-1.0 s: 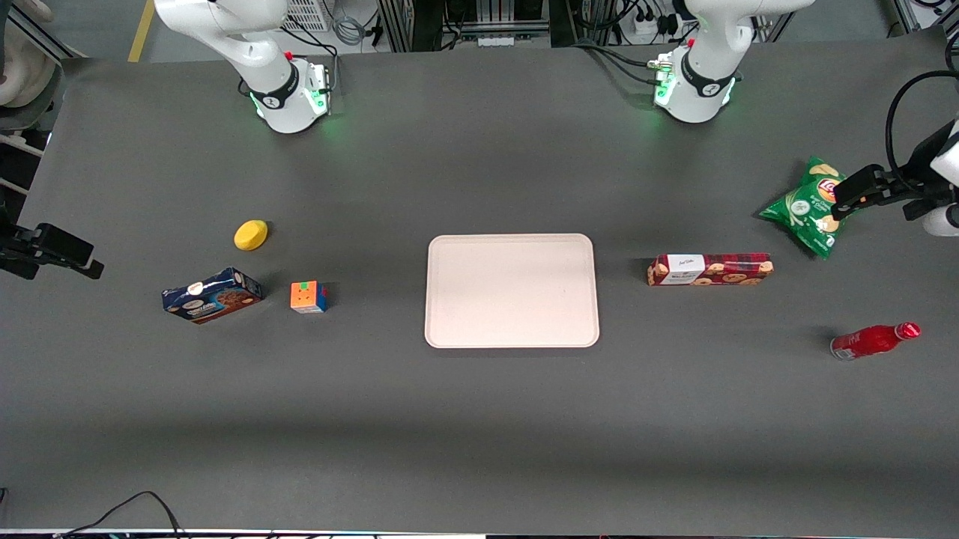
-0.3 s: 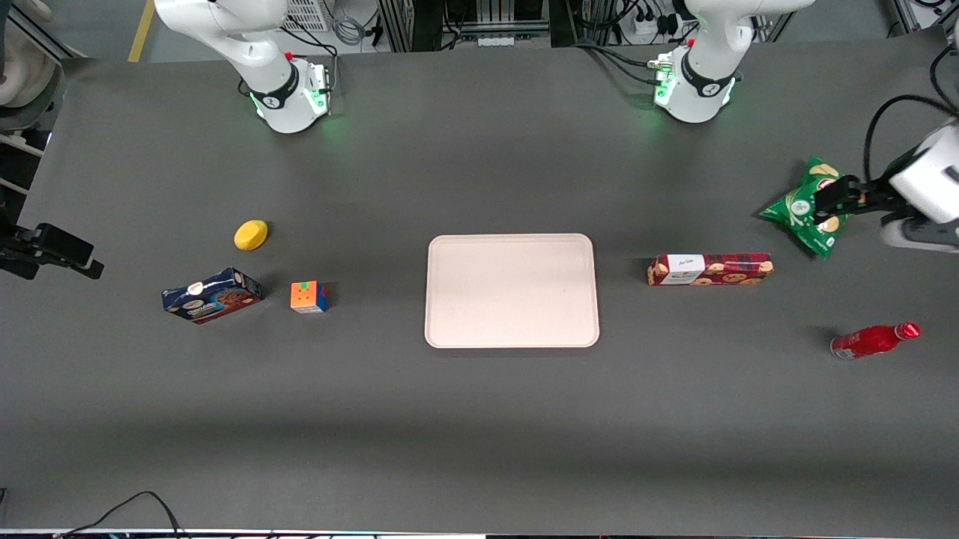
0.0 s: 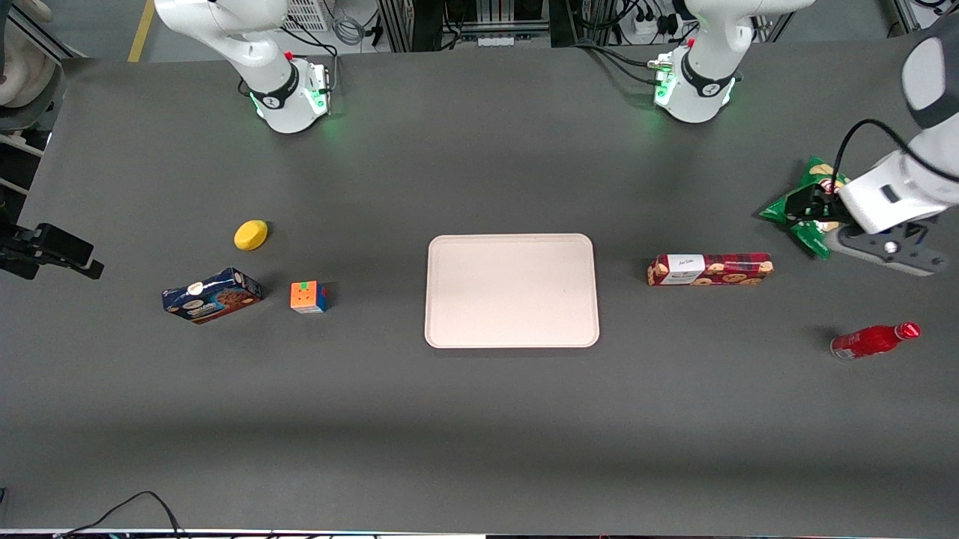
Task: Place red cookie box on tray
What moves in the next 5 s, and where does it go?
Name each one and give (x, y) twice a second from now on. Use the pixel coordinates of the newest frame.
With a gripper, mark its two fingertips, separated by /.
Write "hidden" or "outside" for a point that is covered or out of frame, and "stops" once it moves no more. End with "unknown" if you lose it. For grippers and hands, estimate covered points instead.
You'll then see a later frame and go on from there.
red cookie box: (710, 269) (710, 269) (710, 269) (710, 269) (710, 269) (710, 269) (710, 269) (711, 272) (720, 268) (692, 263) (630, 255)
gripper: (791, 222)/(848, 239) (765, 228)/(806, 261) (738, 237)/(763, 275) (718, 246)/(731, 284) (710, 243)/(720, 280) (703, 251)/(712, 287) (704, 259)/(711, 285) (706, 269)/(708, 277) (716, 263)/(722, 271) (699, 254)/(710, 259) (616, 242)/(627, 244)

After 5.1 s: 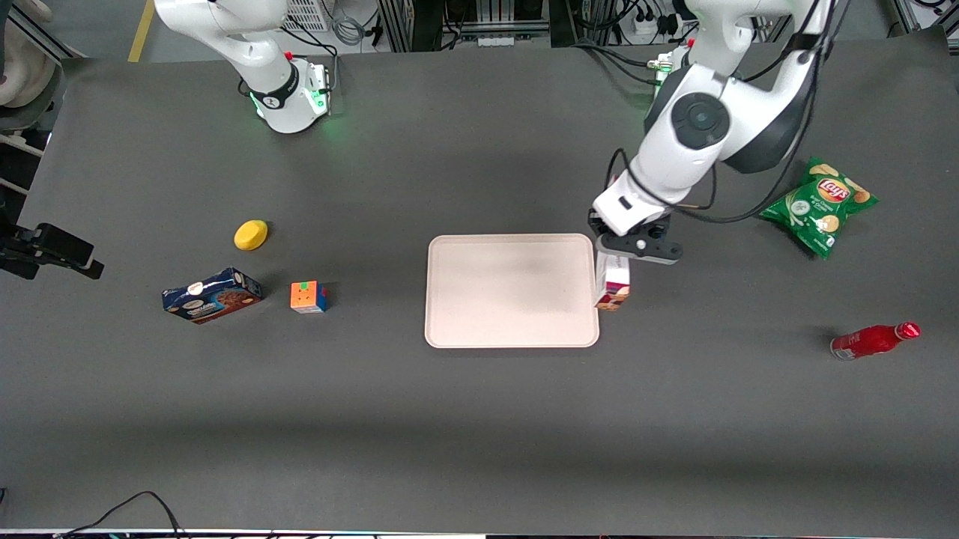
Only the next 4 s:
red cookie box: (614, 253) (580, 258) (580, 272) (577, 280) stops
gripper: (607, 243)/(617, 245) (571, 252)/(580, 253) (572, 269)/(581, 269) (568, 281)/(577, 281) (569, 284)/(579, 284) (567, 286)/(581, 286) (560, 296)/(601, 295) (634, 295)/(684, 295) (766, 244)/(826, 244)

